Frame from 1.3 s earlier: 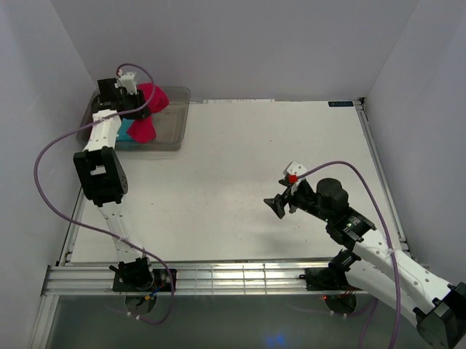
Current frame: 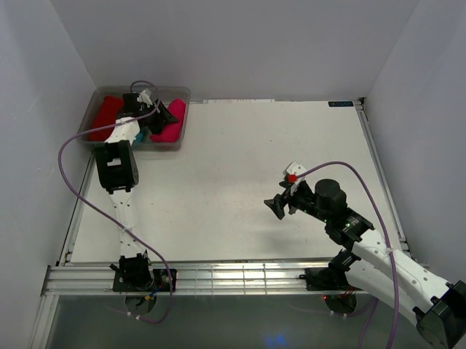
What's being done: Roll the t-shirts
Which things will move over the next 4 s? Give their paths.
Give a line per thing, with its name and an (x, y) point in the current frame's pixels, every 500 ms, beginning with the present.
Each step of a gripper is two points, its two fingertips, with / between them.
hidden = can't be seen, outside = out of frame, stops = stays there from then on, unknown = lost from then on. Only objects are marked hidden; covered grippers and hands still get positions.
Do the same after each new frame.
robot's left gripper: (169, 128)/(178, 121) (157, 123)/(172, 117) (143, 115)/(146, 115) (161, 136)/(163, 136) (164, 137)/(166, 137) (153, 134)/(164, 135) (132, 105)/(149, 110) (137, 180)/(154, 184) (136, 187)/(153, 191)
robot's right gripper: (264, 200)/(278, 184) (264, 200)/(278, 184) (264, 200)/(278, 184) (265, 203)/(279, 187) (266, 203)/(280, 187) (271, 198)/(287, 185) (279, 200)/(298, 192) (284, 206)/(304, 203) (290, 207)/(311, 208)

